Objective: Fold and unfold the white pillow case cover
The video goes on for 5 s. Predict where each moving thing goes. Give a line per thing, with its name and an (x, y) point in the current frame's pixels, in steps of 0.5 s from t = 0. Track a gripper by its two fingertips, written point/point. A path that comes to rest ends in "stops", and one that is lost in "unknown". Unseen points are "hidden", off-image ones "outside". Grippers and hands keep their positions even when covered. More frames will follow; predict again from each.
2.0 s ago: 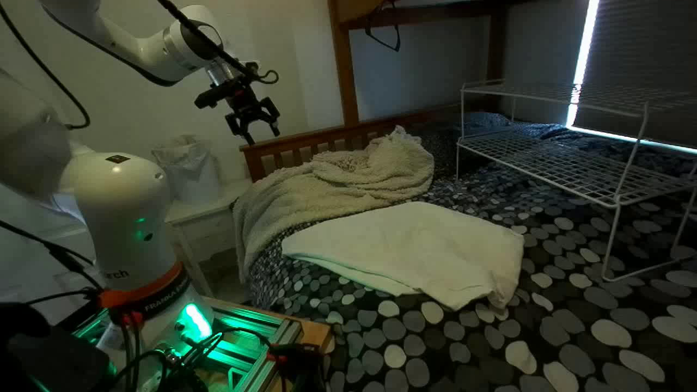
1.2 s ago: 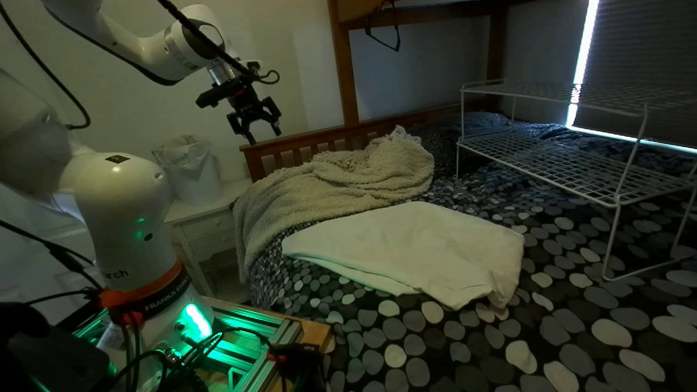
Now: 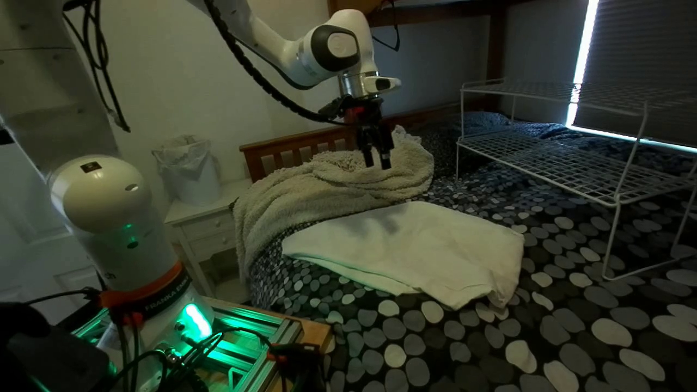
gripper: (388, 169)/(372, 167) (425, 161)/(410, 159) (428, 160)/(415, 157) (443, 186)/(439, 179) (445, 207)/(446, 199) (454, 215)/(457, 206) (456, 220)/(461, 210) (458, 223)/(464, 213) (454, 220)/(458, 215) (451, 214)/(451, 214) (451, 212)/(452, 212)

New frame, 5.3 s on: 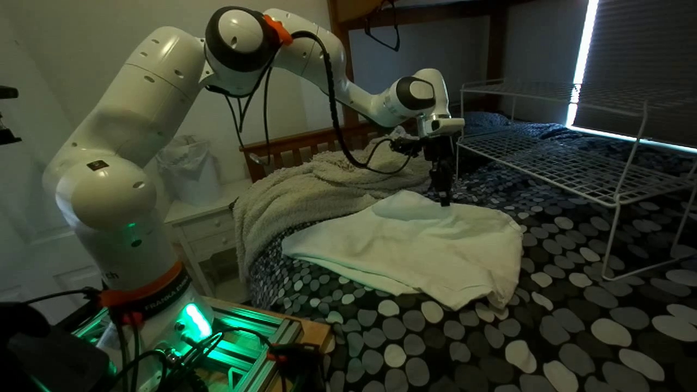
white pillow case: (416, 245) (415, 246) (413, 250) (409, 255) (406, 259) stops
gripper: (447, 206)/(447, 206) (447, 207)/(447, 207) (428, 225)/(428, 225) (409, 246)/(409, 246) (395, 263)/(395, 263) (405, 252)/(412, 253) (412, 222)/(429, 221) (409, 233)/(423, 231) (414, 243)/(426, 240) stops

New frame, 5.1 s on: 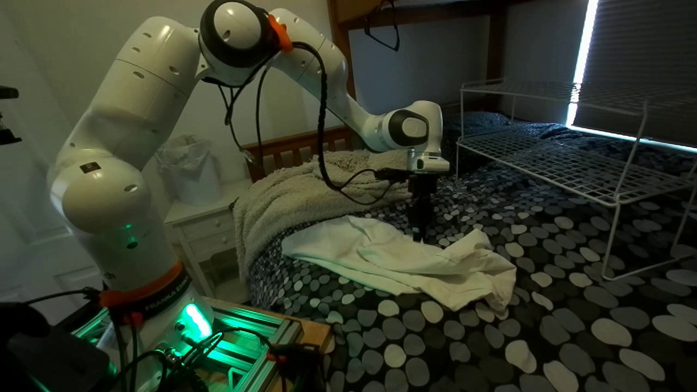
white pillow case: (405, 260) (405, 259) (408, 256) (413, 250) (417, 246) (422, 242) (423, 238) (424, 235) (426, 233) (419, 239) (418, 240)
gripper: (418, 241)/(421, 239) (418, 238)/(420, 237) (431, 222)/(431, 221) (458, 184)/(458, 184) (459, 181)/(459, 181) (463, 163)/(463, 162) (464, 167)/(464, 166) (476, 164)/(476, 163) (480, 162)/(480, 161) (469, 178)/(466, 166) (448, 181)/(446, 167)

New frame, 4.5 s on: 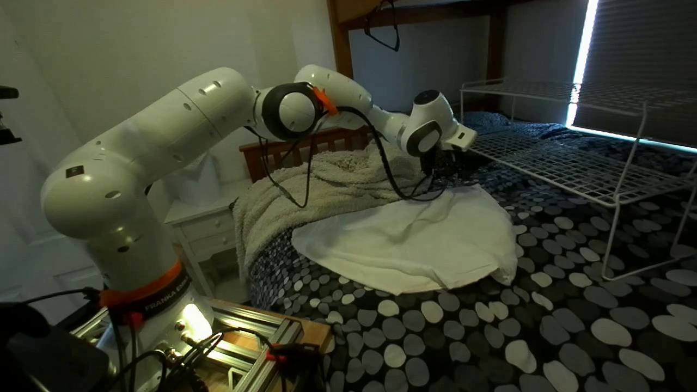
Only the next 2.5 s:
gripper: (468, 179)/(465, 167) (446, 181)/(444, 167) (429, 172)/(419, 162) (433, 162)/(418, 156) (407, 154)/(397, 150) (375, 133)/(369, 130)

